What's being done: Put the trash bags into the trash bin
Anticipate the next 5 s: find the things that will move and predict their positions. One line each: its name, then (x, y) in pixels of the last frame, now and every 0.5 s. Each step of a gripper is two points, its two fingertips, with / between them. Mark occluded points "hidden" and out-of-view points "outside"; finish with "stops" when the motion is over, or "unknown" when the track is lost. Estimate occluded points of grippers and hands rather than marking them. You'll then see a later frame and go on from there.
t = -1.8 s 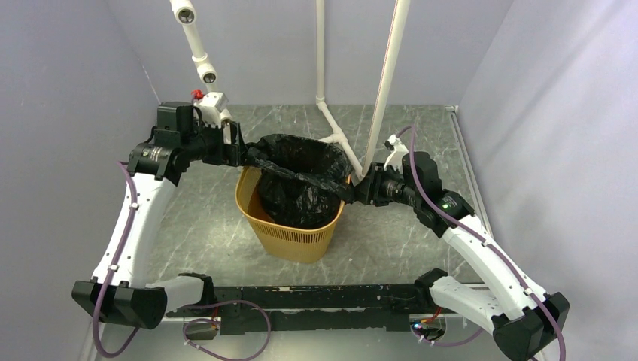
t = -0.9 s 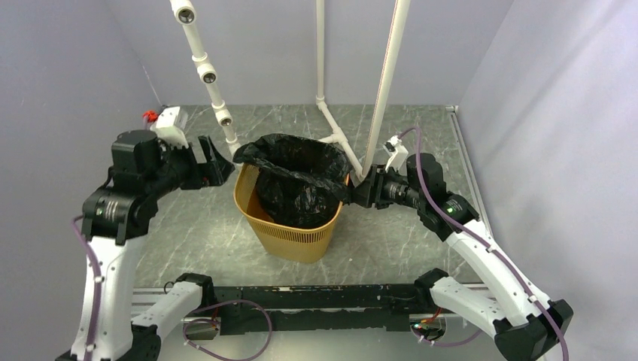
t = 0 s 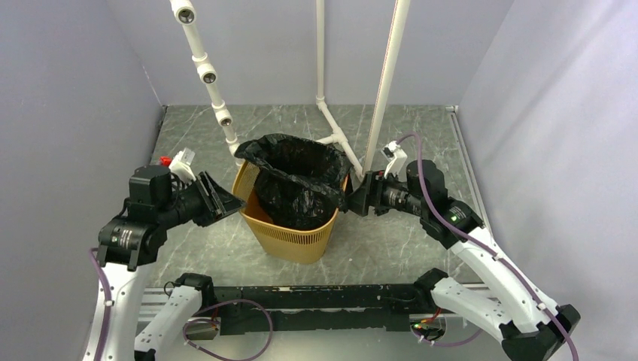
black trash bag: (295, 179) (305, 187) (316, 195) (324, 208) (308, 208) (296, 205) (294, 204) (294, 204) (295, 207) (297, 209) (302, 212)
yellow mesh trash bin: (291, 204) (296, 206) (301, 207) (305, 212) (293, 212) (285, 207) (284, 206) (284, 206) (284, 207) (283, 210) (285, 213)
robot's left gripper: (237, 207)/(245, 202) (240, 191)/(245, 189) (250, 170)/(255, 171) (269, 164)/(271, 166) (266, 154)/(269, 156) (260, 139)/(263, 141) (241, 132)/(261, 138) (221, 144)/(249, 153) (242, 193)/(260, 203) (256, 208)/(263, 213) (266, 206)/(271, 215)
robot's right gripper: (342, 202)/(356, 198) (360, 191)/(379, 184) (359, 180)/(381, 176) (353, 171)/(374, 168) (348, 178)/(366, 176) (345, 177)/(363, 178) (330, 177)/(346, 180) (329, 184)/(343, 186) (330, 186)/(337, 187) stops

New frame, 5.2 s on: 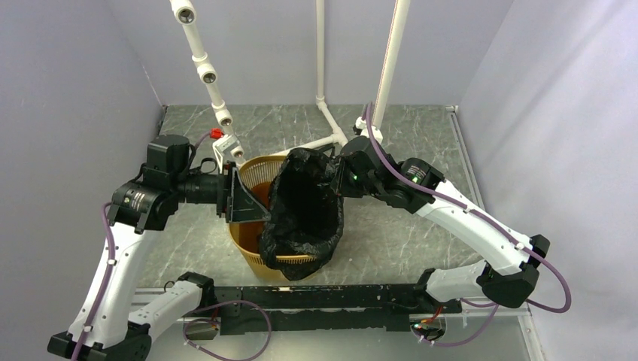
black trash bag: (304, 212) (303, 212) (307, 208) (322, 197) (330, 191) (331, 191) (331, 191) (329, 192) (327, 192) stops
yellow mesh trash bin: (285, 214) (284, 214) (290, 212) (305, 200) (313, 194) stops
robot's left gripper: (266, 207)/(271, 215) (268, 208)/(272, 213) (277, 211)/(282, 215) (288, 190)/(291, 191) (288, 187)/(291, 188) (282, 181)/(288, 183) (294, 199)/(297, 201) (292, 200)/(292, 200) (274, 206)/(274, 206) (252, 201)/(266, 206) (278, 177)/(291, 183)
robot's right gripper: (334, 184)/(336, 184) (334, 184)/(337, 184) (339, 179)/(342, 180) (360, 168)/(363, 168) (368, 168)/(370, 169) stops

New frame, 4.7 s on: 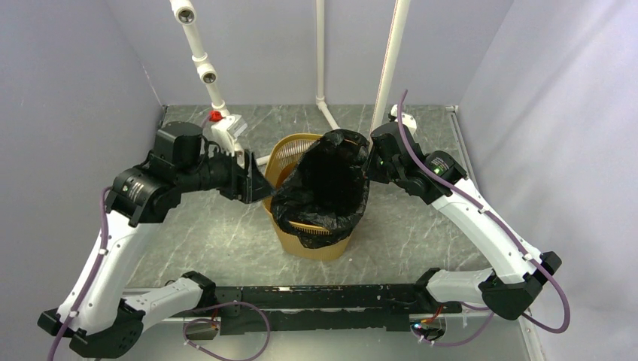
robot's left gripper: (258, 183)/(276, 191) (285, 184)/(294, 187) (276, 194)/(276, 194) (257, 191)/(257, 191) (260, 198)/(260, 198) (227, 191)/(253, 192) (246, 205)/(263, 204) (263, 206)/(267, 205) (264, 211)/(264, 211) (261, 217)/(262, 217) (259, 217)/(260, 217)

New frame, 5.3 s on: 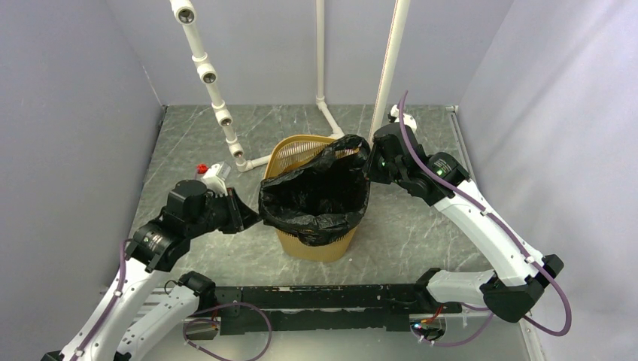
black trash bag: (318, 193) (317, 195) (316, 197) (317, 201) (319, 211) stops
yellow mesh trash bin: (314, 196) (314, 197) (313, 199) (313, 202) (309, 208) stops
robot's left gripper: (259, 216)/(260, 216) (251, 216)/(264, 215) (232, 220)/(256, 220) (215, 216)/(242, 216) (209, 203)/(238, 204) (208, 199)/(237, 202) (224, 193)/(250, 199) (221, 190)/(248, 197) (225, 186)/(251, 193) (225, 185)/(252, 192) (231, 181)/(258, 187)
robot's right gripper: (365, 169)/(367, 169) (363, 168)/(366, 168) (362, 168)/(364, 168) (358, 166)/(361, 166) (338, 163)/(340, 162) (328, 163)/(331, 159) (325, 157)/(347, 138) (360, 146)/(392, 138) (366, 168)/(395, 171) (369, 183)/(392, 192) (356, 197)/(383, 205)

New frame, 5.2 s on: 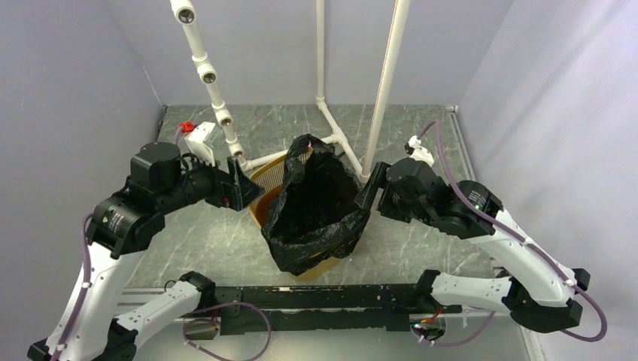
black trash bag: (315, 211) (315, 211) (315, 211) (313, 206) (307, 200) (302, 198) (298, 199) (296, 201) (299, 201) (303, 205) (306, 207)
robot's left gripper: (239, 180)/(264, 188) (270, 185)/(284, 193) (278, 193)/(286, 199) (278, 193)/(278, 193) (263, 189)/(263, 189) (246, 191)/(246, 191) (236, 189)/(236, 189) (236, 196)/(236, 196) (218, 194)/(242, 199) (195, 180)/(227, 186) (229, 173)/(256, 184)
robot's right gripper: (358, 198)/(382, 206) (357, 199)/(365, 201) (359, 198)/(363, 199) (357, 195)/(361, 196) (357, 193)/(360, 193) (354, 191)/(357, 191) (352, 190)/(355, 190) (350, 190)/(353, 190) (354, 186)/(357, 185) (354, 176)/(356, 175) (342, 167)/(344, 166)

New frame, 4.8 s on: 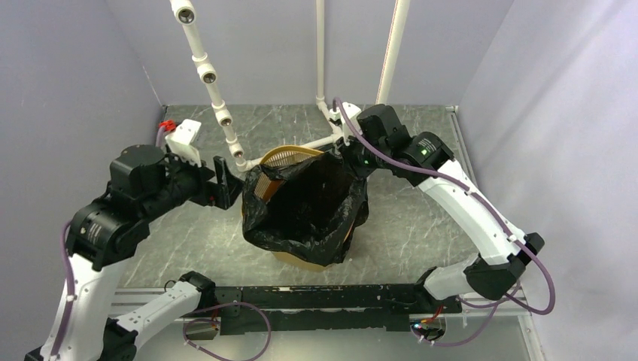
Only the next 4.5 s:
robot's left gripper: (217, 172)/(246, 182) (242, 163)/(266, 174) (250, 168)/(250, 168) (239, 148)/(239, 148) (244, 165)/(244, 165) (253, 184)/(253, 184) (250, 190)/(250, 190) stops
robot's right gripper: (345, 168)/(346, 167) (338, 165)/(339, 164) (337, 165)/(338, 163) (332, 164)/(333, 162) (331, 162)/(333, 160) (331, 165)/(332, 164) (327, 157)/(352, 146) (340, 167)/(366, 163) (351, 188)/(363, 185) (356, 203)/(367, 202)

